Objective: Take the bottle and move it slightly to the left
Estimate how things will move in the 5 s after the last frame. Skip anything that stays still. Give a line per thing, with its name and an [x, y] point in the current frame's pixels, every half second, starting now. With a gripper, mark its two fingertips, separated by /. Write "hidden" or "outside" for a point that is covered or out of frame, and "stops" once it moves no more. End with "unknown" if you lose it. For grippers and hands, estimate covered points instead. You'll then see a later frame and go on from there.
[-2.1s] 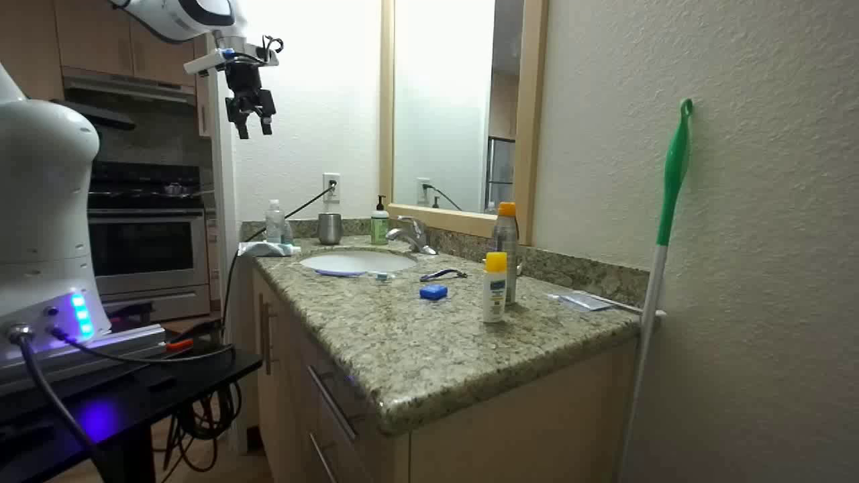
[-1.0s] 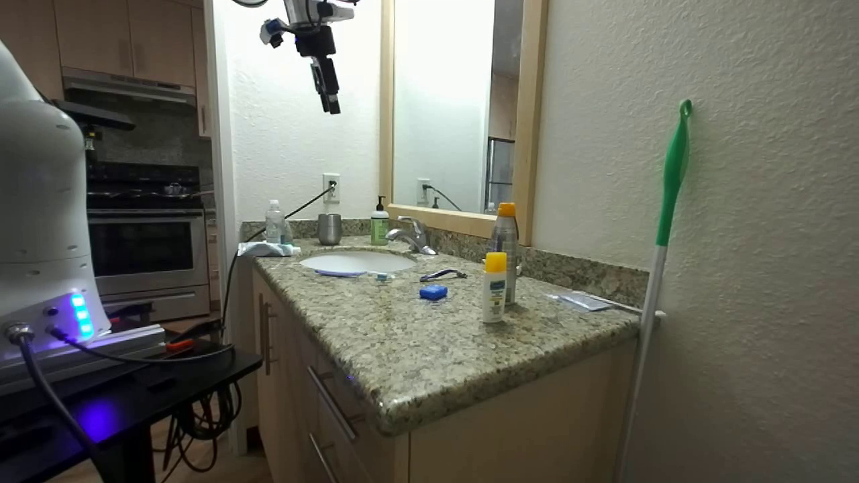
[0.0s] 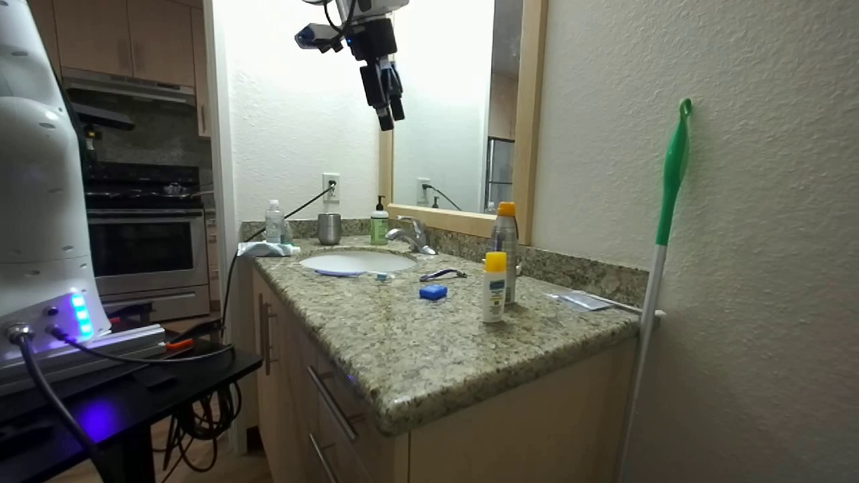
gripper: [389, 129]/[399, 121] [377, 152]/[401, 135] [416, 133]/[443, 123] [437, 161]/[456, 161] [444, 166]/[453, 165] [504, 183]/[494, 191] [513, 190]/[502, 200] [514, 219]/[487, 222] [506, 226]/[477, 226] [506, 256]/[482, 256] [498, 269]/[476, 267]

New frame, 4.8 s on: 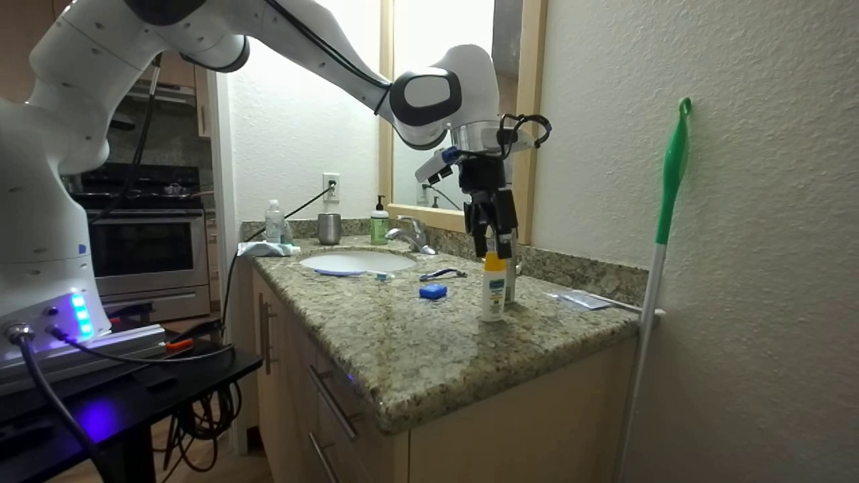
small white bottle with yellow cap: [495, 287] [495, 287] [494, 286] [493, 276] [456, 219] [417, 162] [425, 174] [427, 191] [427, 209] [427, 227] [426, 236]
gripper: [504, 260]/[481, 259] [498, 273]/[477, 271] [501, 274]/[492, 273] [500, 266]/[494, 266] [473, 192]/[464, 194] [422, 150]/[413, 153] [430, 163]/[422, 164] [432, 182]/[426, 181] [433, 192]/[427, 191] [431, 218]/[425, 218] [433, 224]/[427, 224]

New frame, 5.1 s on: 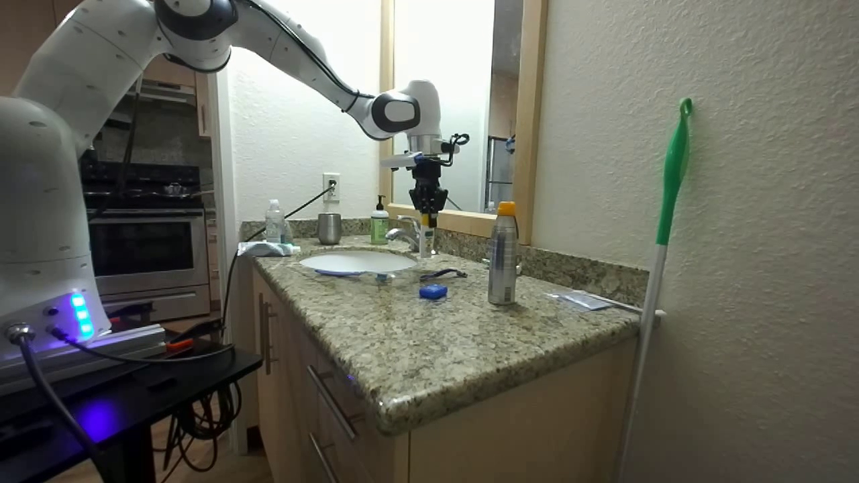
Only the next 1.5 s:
gripper: [432, 228]/[426, 227] [429, 237]/[423, 236] [436, 236]/[422, 233] [447, 191]/[426, 190]

